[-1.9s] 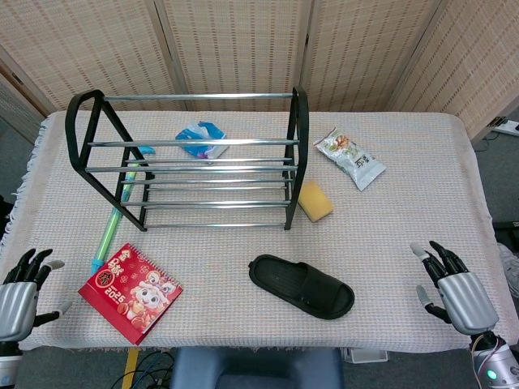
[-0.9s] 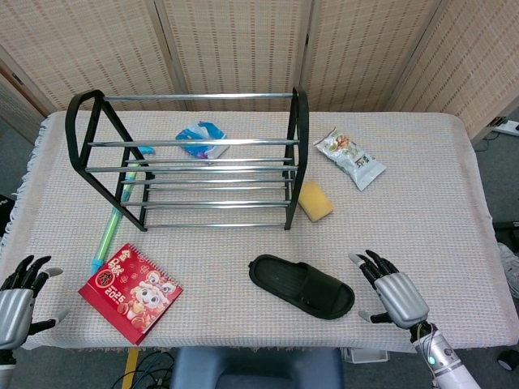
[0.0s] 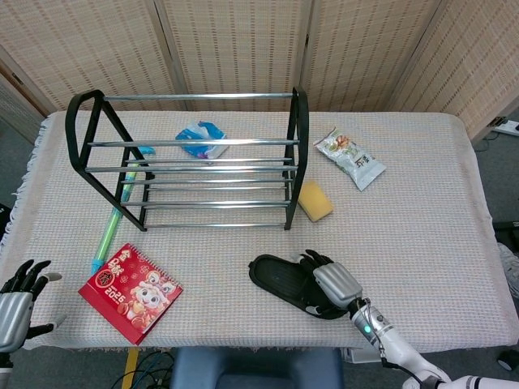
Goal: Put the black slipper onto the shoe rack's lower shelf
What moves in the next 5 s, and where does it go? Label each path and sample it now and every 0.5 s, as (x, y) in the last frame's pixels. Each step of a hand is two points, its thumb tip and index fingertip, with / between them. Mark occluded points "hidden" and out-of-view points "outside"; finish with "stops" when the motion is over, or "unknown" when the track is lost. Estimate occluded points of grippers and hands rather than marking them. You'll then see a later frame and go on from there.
black slipper: (302, 287) (298, 287) (276, 289) (260, 289) (258, 289) (258, 289) (249, 288) (240, 285) (238, 284) stops
right robot hand: (307, 309)/(294, 257) (298, 305)/(278, 267) (280, 308)/(249, 283) (277, 310)/(232, 282) (290, 311)/(246, 277) (291, 302)/(251, 266) (279, 286)/(241, 250) (262, 282)/(226, 248) (251, 303)/(216, 280) (267, 300)/(227, 275) (265, 282)/(227, 250)

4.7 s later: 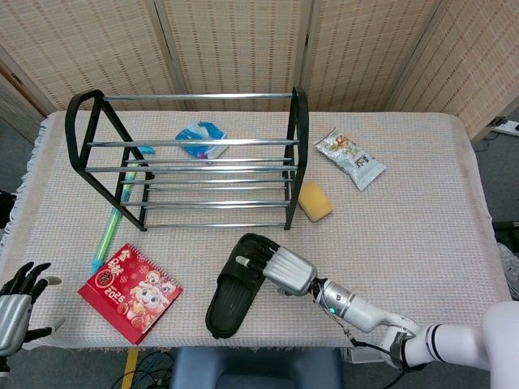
black slipper: (238, 284) (234, 284) (221, 280) (221, 280) (221, 280) (223, 280) (233, 283) stops
left robot hand: (64, 319)/(61, 281) (62, 320)/(59, 281) (59, 321)/(55, 283) (64, 320)/(61, 282) (61, 323)/(58, 284) (59, 325)/(56, 286) (64, 323)/(62, 284) (84, 301)/(87, 266) (120, 295)/(133, 263) (197, 302)/(217, 294) (233, 319)/(253, 317)
right robot hand: (279, 290)/(237, 259) (256, 276)/(221, 245) (240, 268)/(206, 237) (242, 310)/(206, 293) (237, 313)/(206, 305) (238, 309)/(211, 299) (248, 309)/(221, 297) (287, 296)/(257, 276) (366, 272)/(347, 243) (420, 270)/(409, 237) (424, 268)/(413, 235)

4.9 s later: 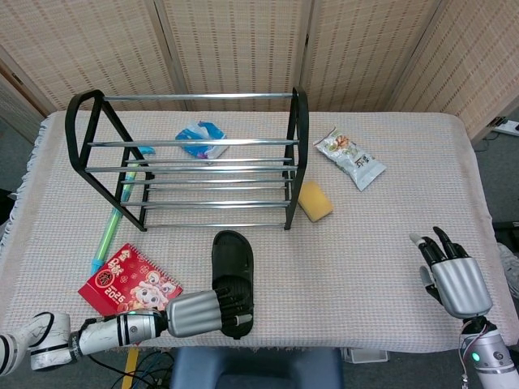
black slipper: (233, 283) (233, 283) (233, 283) (233, 283) (233, 284) (237, 289) (231, 288) (226, 283) (226, 260) (228, 230) (226, 214)
left robot hand: (230, 319)/(251, 317) (242, 320)/(260, 315) (248, 322)/(270, 318) (247, 323)/(267, 316) (242, 324)/(260, 318) (243, 328)/(259, 326) (236, 328)/(252, 325) (230, 326)/(246, 323) (231, 308)/(247, 304) (237, 273)/(253, 268) (239, 248)/(254, 243)
right robot hand: (423, 267)/(411, 235) (430, 268)/(419, 236) (432, 270)/(421, 236) (435, 271)/(426, 238) (436, 272)/(427, 239) (437, 273)/(429, 240) (435, 272)/(426, 238) (433, 271)/(424, 237) (434, 271)/(426, 237) (438, 271)/(431, 238) (441, 272)/(434, 238)

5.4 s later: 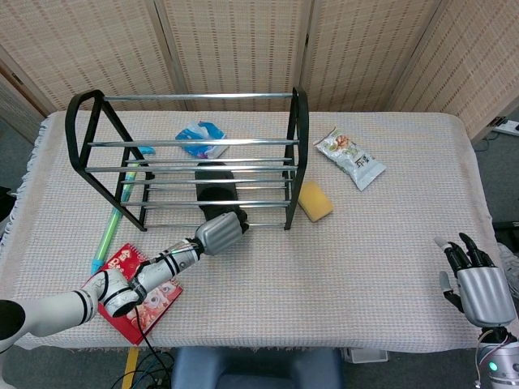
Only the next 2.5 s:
black slipper: (217, 200) (207, 201) (200, 203) (199, 203) (197, 201) (196, 199)
left robot hand: (232, 233)/(247, 226) (221, 234)/(238, 226) (207, 235)/(234, 226) (191, 236)/(234, 228) (185, 238)/(228, 229) (183, 241)/(216, 243)

